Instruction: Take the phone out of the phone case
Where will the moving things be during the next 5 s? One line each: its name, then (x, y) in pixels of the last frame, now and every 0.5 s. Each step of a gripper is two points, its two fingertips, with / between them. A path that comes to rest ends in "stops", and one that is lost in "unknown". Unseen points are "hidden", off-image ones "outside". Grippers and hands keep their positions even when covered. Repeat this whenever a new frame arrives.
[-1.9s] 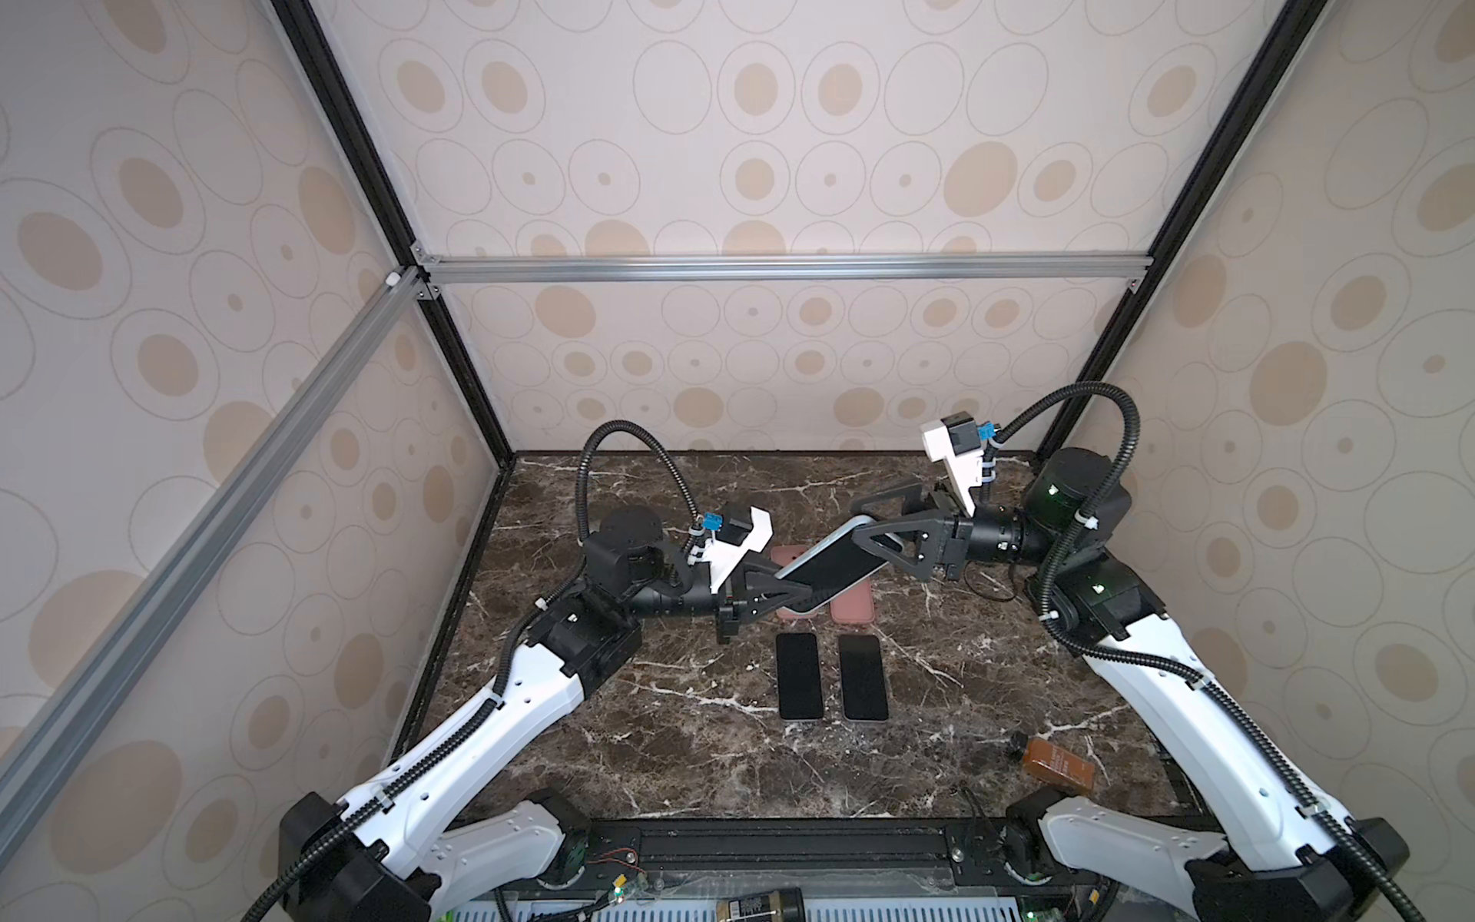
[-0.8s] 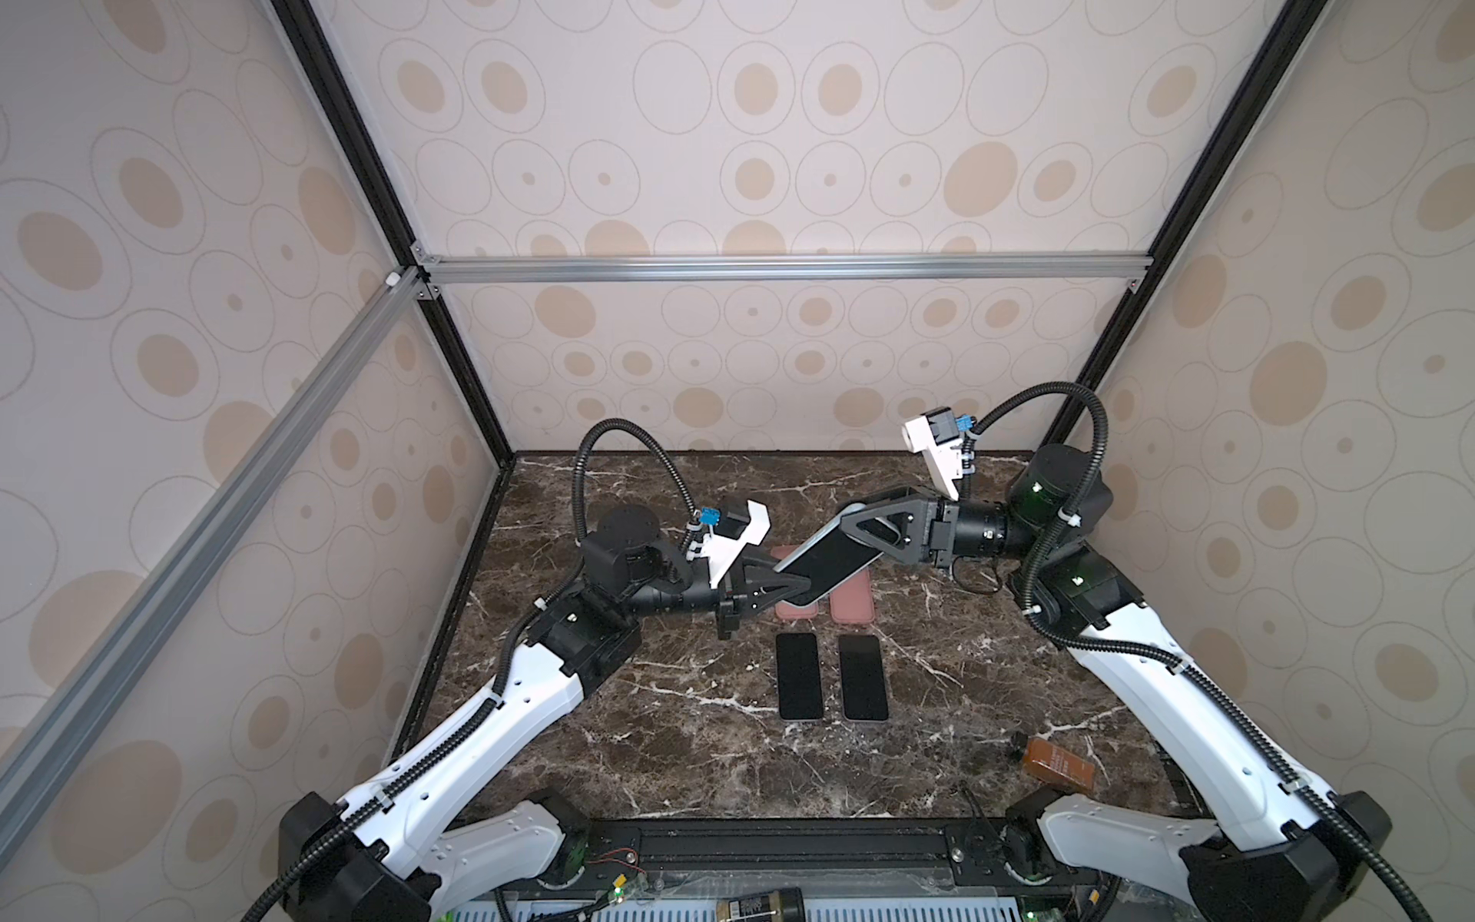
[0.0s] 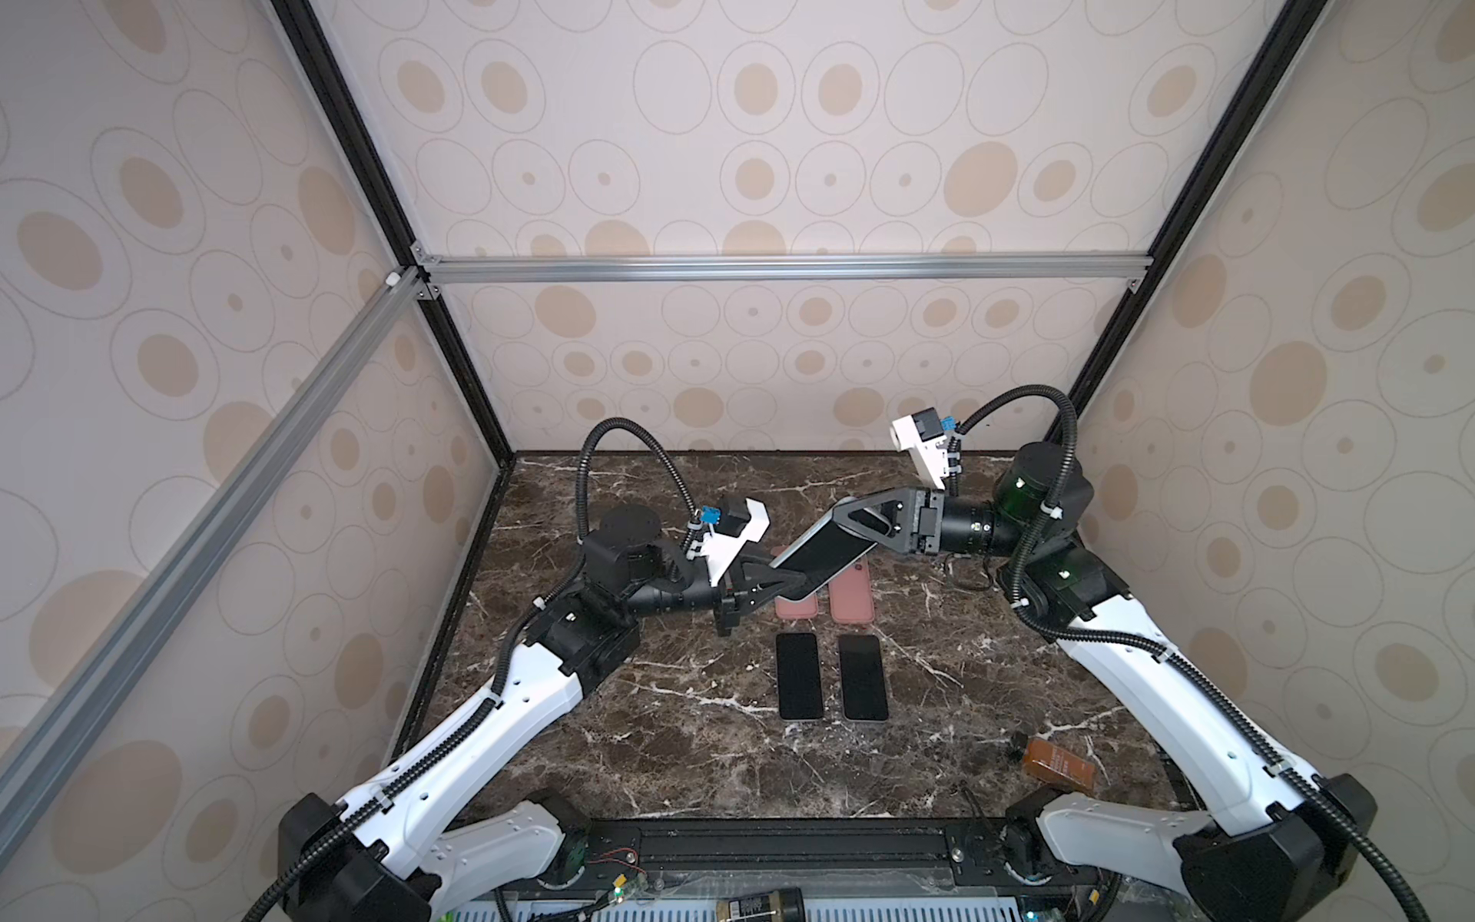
black-screened phone with purple edge: (821, 553) (826, 559) (830, 563) (830, 567) (830, 567) (827, 565) (819, 557) (808, 552) (802, 549) (781, 528) (774, 514)
light blue phone case: (821, 553) (826, 557) (830, 561) (830, 565) (830, 565) (827, 562) (819, 555) (807, 550) (800, 546) (779, 526) (772, 512)
left gripper: (807, 576)/(797, 572) (805, 584)/(796, 577) (806, 588)/(797, 581) (809, 592)/(800, 585) (811, 595)/(802, 588) (809, 590)/(800, 583) (799, 583)/(791, 576) (792, 577)/(782, 570) (786, 572)/(777, 565) (767, 556)/(758, 546) (763, 544)/(754, 537)
right gripper: (832, 512)/(834, 502) (828, 504)/(832, 497) (838, 511)/(839, 497) (855, 542)/(846, 512) (844, 535)/(841, 514) (837, 528)/(837, 514) (824, 515)/(827, 506) (820, 509)/(822, 502) (818, 505)/(821, 498) (830, 479)/(834, 470) (864, 482)/(876, 468)

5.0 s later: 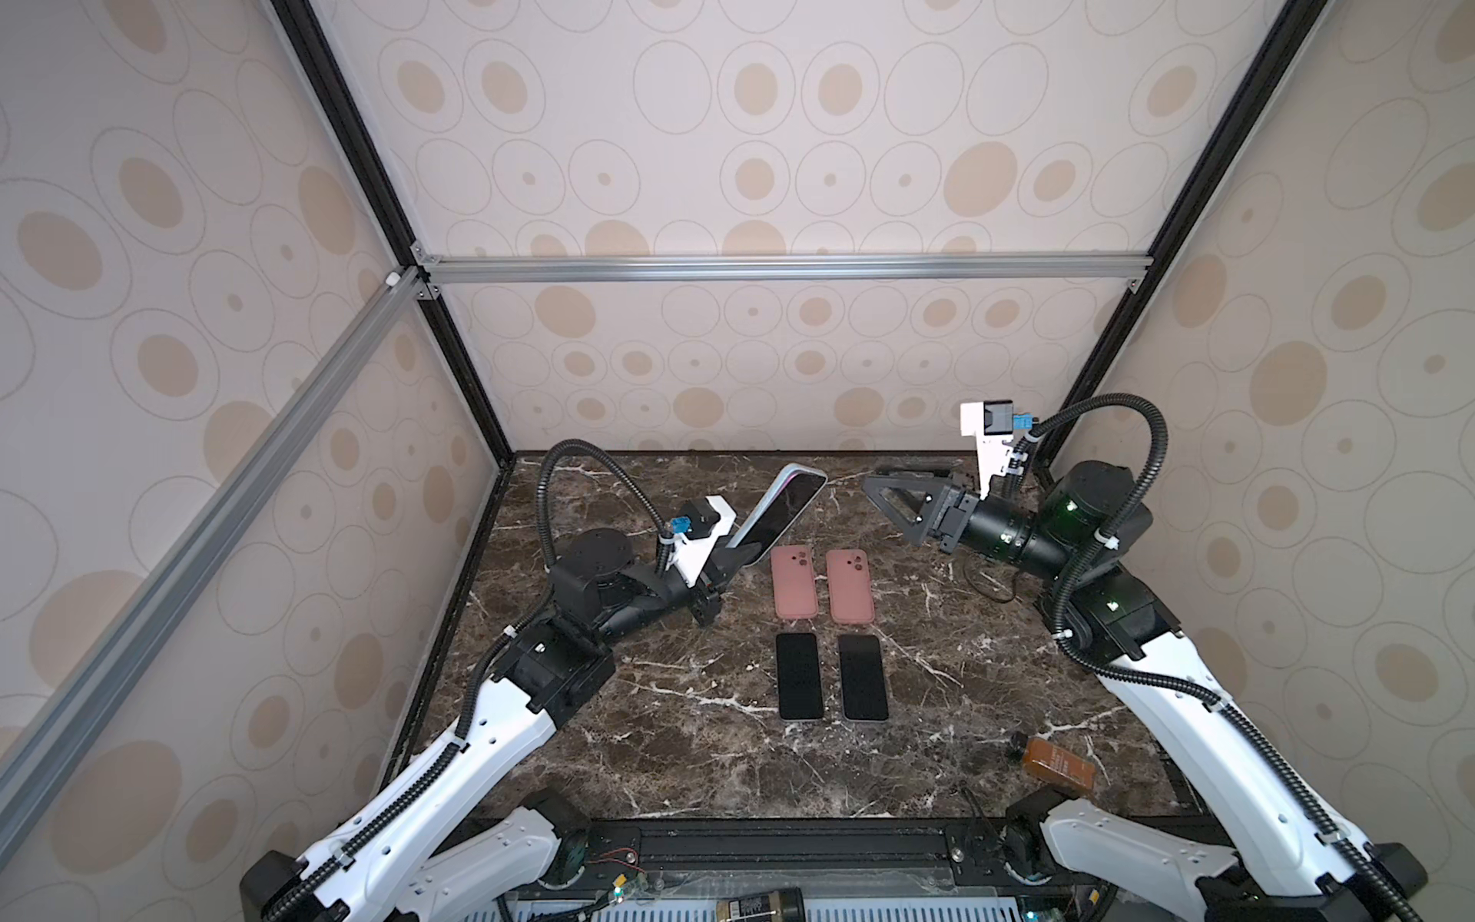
black-screened phone with purple edge: (774, 514) (791, 504) (797, 502) (796, 505) (794, 509) (796, 523) (797, 526) (796, 524) (793, 522) (793, 520) (805, 515)
light blue phone case: (772, 512) (790, 503) (797, 502) (796, 505) (794, 509) (796, 521) (797, 524) (796, 523) (793, 521) (793, 518) (807, 514)
left gripper: (763, 544)/(754, 537) (779, 542)/(772, 539) (786, 543)/(779, 541) (786, 547)/(779, 544) (784, 550)/(777, 548) (782, 551)/(775, 549) (781, 549)/(774, 547) (780, 547)/(773, 545) (778, 545)/(771, 543) (777, 541)/(766, 535) (777, 523)/(746, 500)
right gripper: (864, 482)/(876, 468) (830, 541)/(838, 506) (805, 570)/(814, 528) (790, 570)/(802, 541) (784, 564)/(794, 551) (789, 573)/(798, 562) (789, 571)/(796, 561) (783, 566)/(792, 559) (779, 563)/(788, 557) (780, 559)/(789, 554) (796, 552)/(805, 548)

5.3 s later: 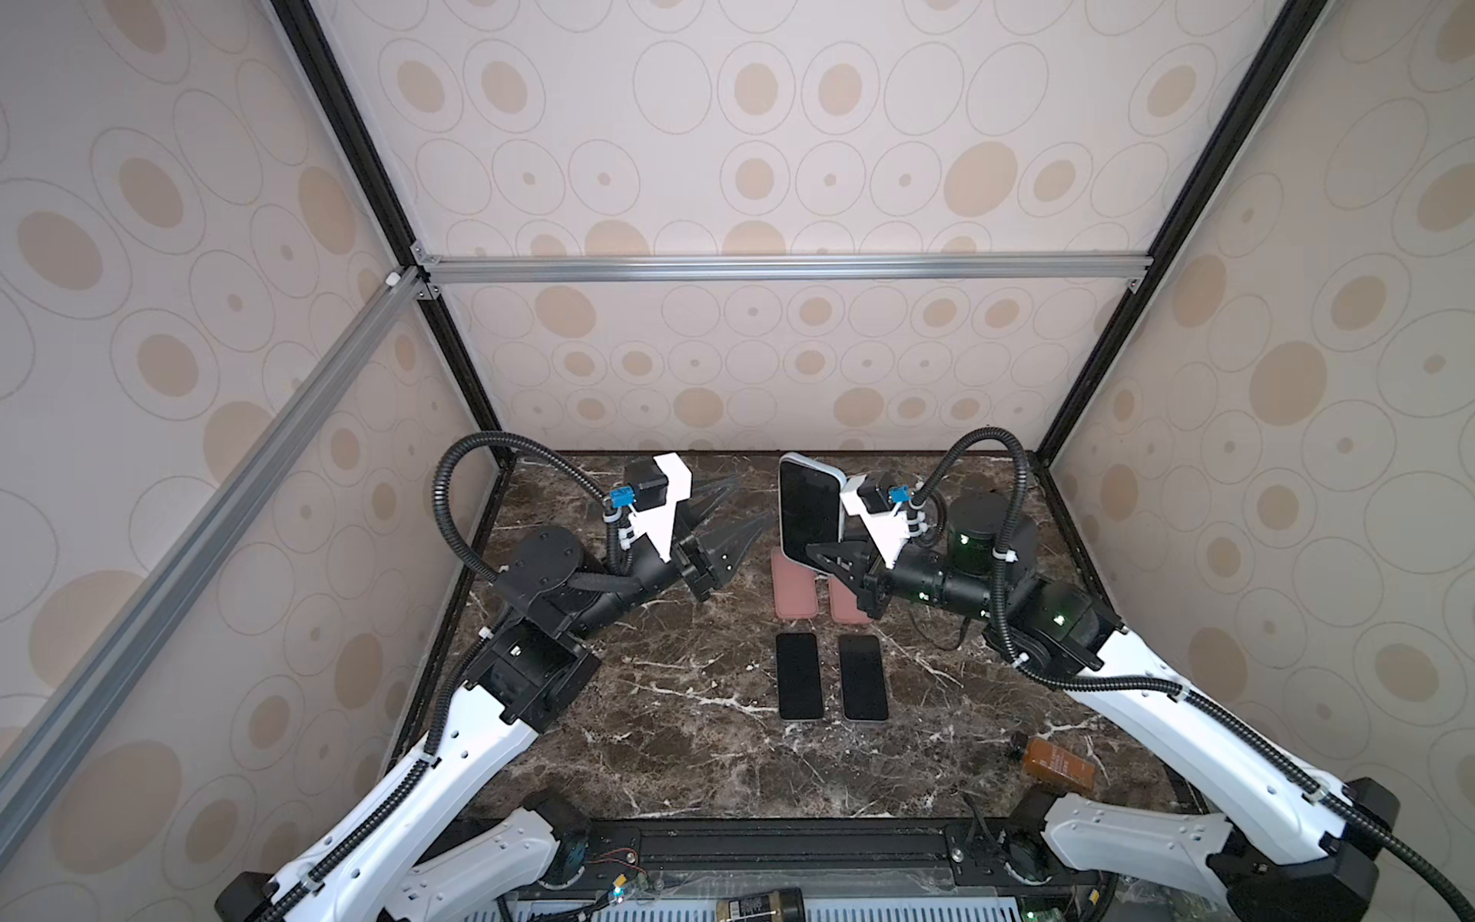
black-screened phone with purple edge: (811, 512) (807, 527) (804, 534) (802, 537) (802, 537) (800, 536) (801, 536) (798, 563) (795, 582) (792, 569) (786, 571)
light blue phone case: (814, 512) (809, 525) (807, 530) (804, 532) (804, 532) (802, 532) (804, 529) (800, 554) (798, 573) (792, 562) (787, 565)
left gripper: (777, 514)/(735, 482) (783, 523)/(757, 490) (786, 512)/(767, 491) (786, 510)/(772, 491) (786, 510)/(772, 494) (789, 511)/(775, 495) (793, 511)/(779, 492) (791, 540)/(781, 517) (790, 574)/(779, 544) stops
right gripper: (804, 549)/(814, 544) (802, 559)/(814, 553) (796, 562)/(807, 555) (795, 565)/(807, 558) (795, 565)/(806, 558) (794, 569)/(806, 562) (802, 570)/(813, 563) (802, 593)/(811, 586) (800, 612)/(809, 603) (790, 601)/(800, 594) (800, 599)/(811, 582)

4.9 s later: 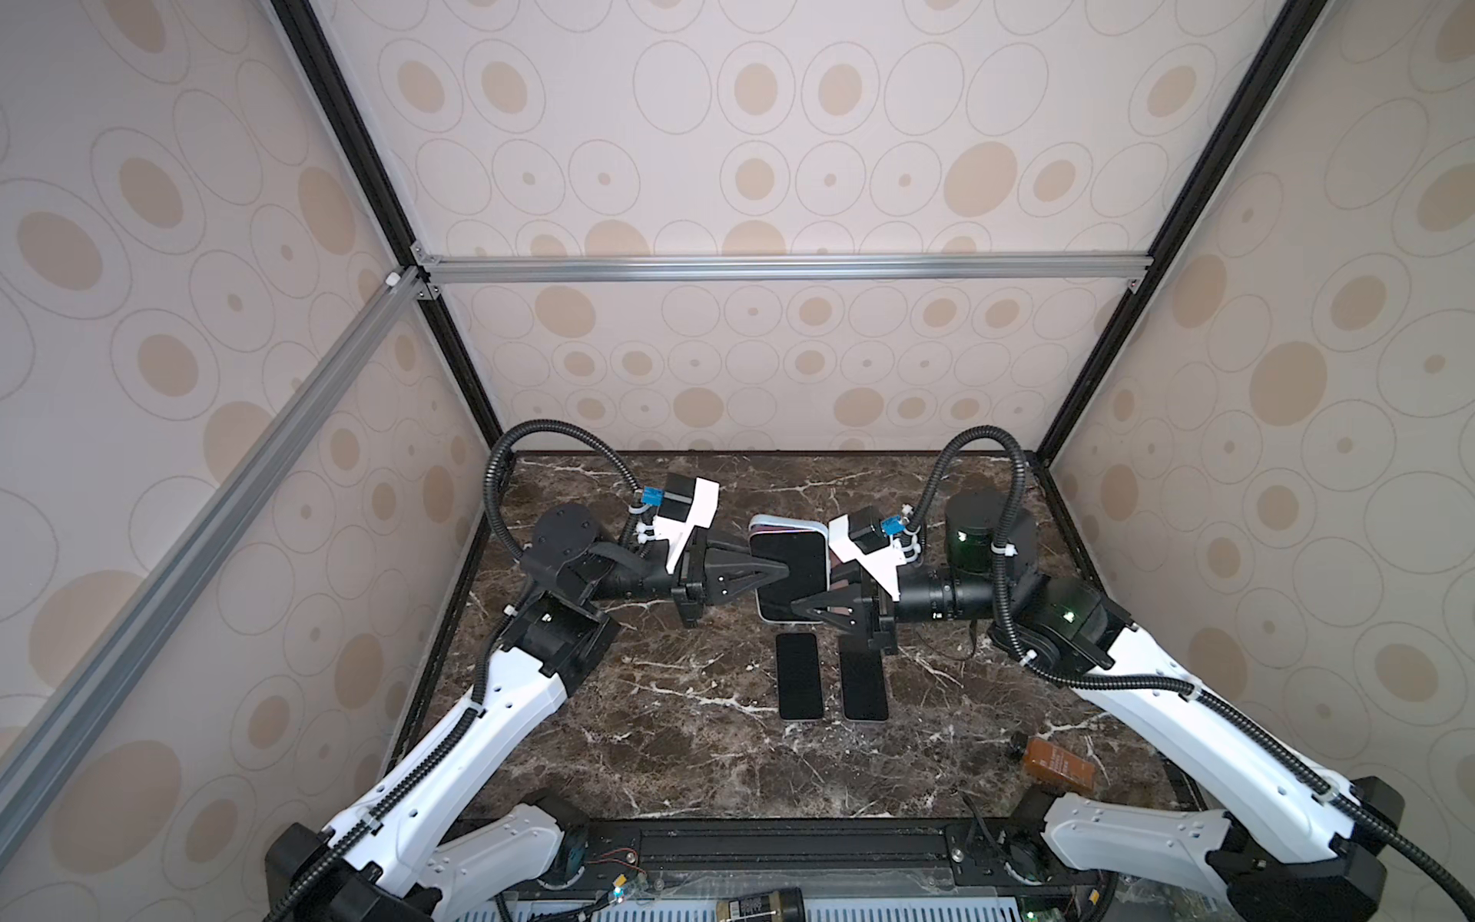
black-screened phone with purple edge: (790, 574) (774, 562) (765, 583) (775, 603) (777, 609) (777, 612) (777, 617) (775, 621) (772, 623) (764, 616) (751, 604)
light blue phone case: (790, 567) (777, 558) (765, 574) (773, 592) (774, 597) (774, 600) (775, 604) (776, 608) (784, 592) (804, 581) (822, 581)
left gripper: (790, 569)/(779, 551) (781, 558)/(772, 551) (786, 583)/(777, 572) (790, 610)/(783, 594) (792, 616)/(785, 599) (793, 618)/(786, 602) (793, 624)/(786, 608) (791, 628)/(784, 613) (787, 631)/(781, 618) (776, 621)/(771, 612) (761, 601)/(754, 595)
right gripper: (790, 606)/(800, 597) (825, 579)/(841, 539) (809, 553)/(821, 519) (793, 571)/(802, 541) (787, 578)/(795, 550) (783, 582)/(790, 556) (781, 586)/(786, 562) (781, 588)/(784, 572) (794, 567)/(797, 565) (818, 552)/(823, 558) (839, 555)/(844, 561)

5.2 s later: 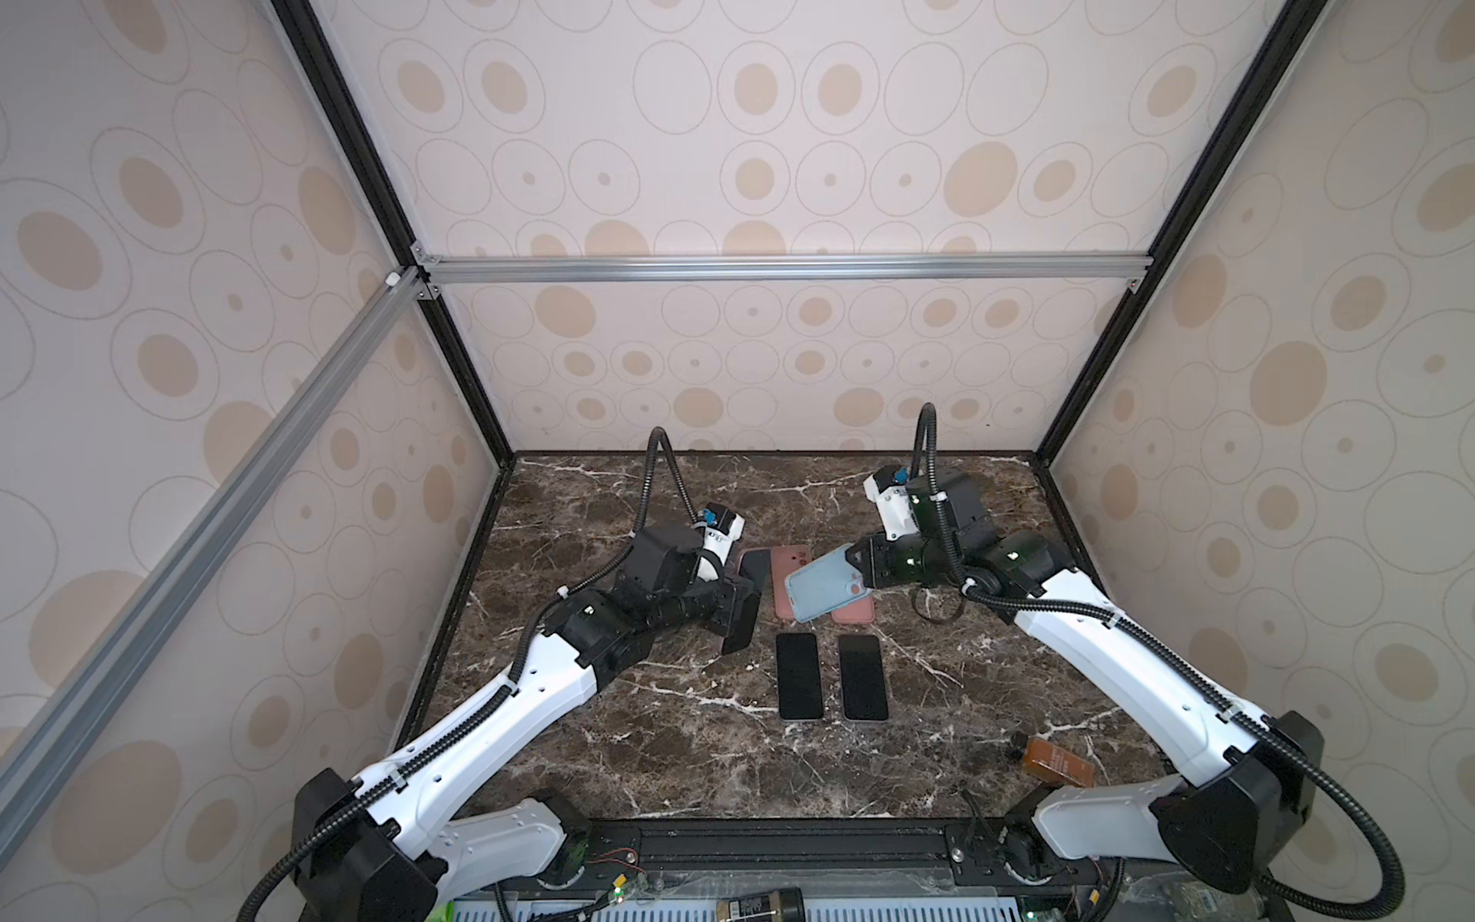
black-screened phone with purple edge: (747, 599) (737, 616) (732, 636) (736, 658) (737, 667) stops
light blue phone case: (827, 581) (826, 592) (823, 609) (814, 631) (803, 638) (801, 641) (800, 645) (799, 649) (797, 650) (799, 639) (801, 608)
left gripper: (756, 595)/(749, 590) (743, 604)/(737, 604) (735, 618)/(728, 621) (737, 636)/(730, 641) (739, 646)/(732, 651) (739, 650)/(732, 655) (740, 652)/(733, 657) (743, 649)/(729, 658) (744, 647)/(721, 660) (725, 631)/(705, 646) (741, 592)/(723, 608)
right gripper: (846, 556)/(850, 562) (844, 564)/(849, 571) (840, 578)/(845, 585) (830, 599)/(835, 605) (821, 607)/(825, 614) (817, 611)/(822, 618) (816, 615)/(821, 622) (816, 619)/(821, 626) (817, 620)/(822, 627) (818, 609)/(823, 616) (819, 575)/(824, 582)

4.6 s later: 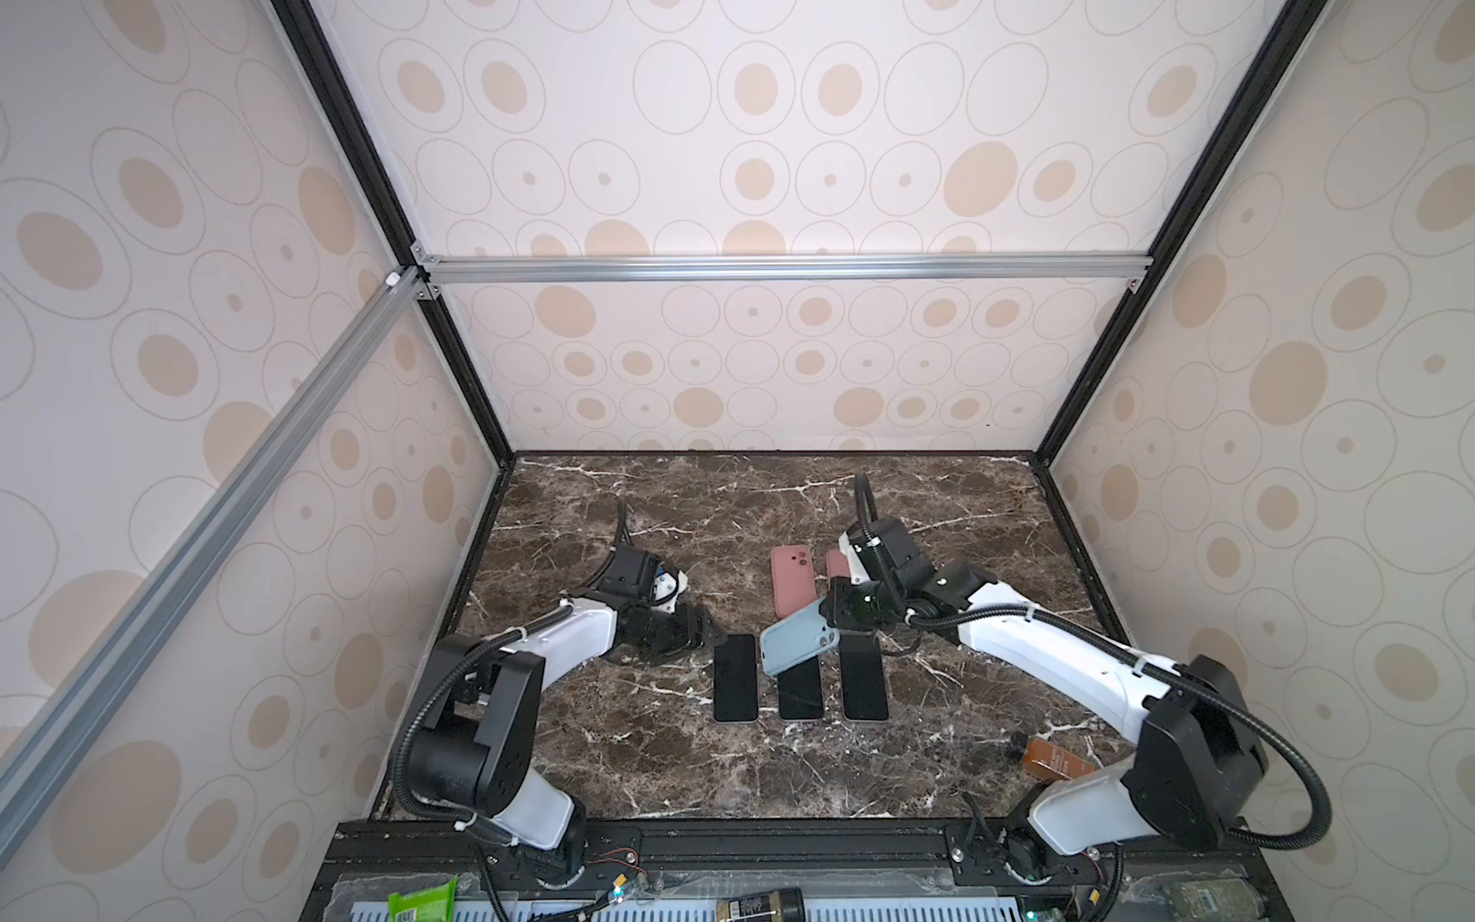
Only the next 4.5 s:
light blue phone case: (800, 636) (801, 604) (804, 584) (809, 603) (813, 609) (809, 604) (792, 579) (758, 566) (741, 566) (740, 577)
left gripper: (721, 627)/(703, 643) (744, 586)/(726, 602) (767, 563)/(750, 579) (790, 581)/(768, 601) (799, 589)/(780, 603) (792, 582)/(780, 592) (776, 570)/(769, 577) (744, 560)/(738, 567) stops
right gripper: (818, 606)/(823, 613) (819, 570)/(824, 577) (821, 545)/(825, 552) (822, 562)/(828, 567) (824, 567)/(831, 573) (824, 564)/(835, 579) (833, 550)/(847, 570) (807, 546)/(822, 565) (785, 545)/(801, 563) (771, 546)/(785, 565)

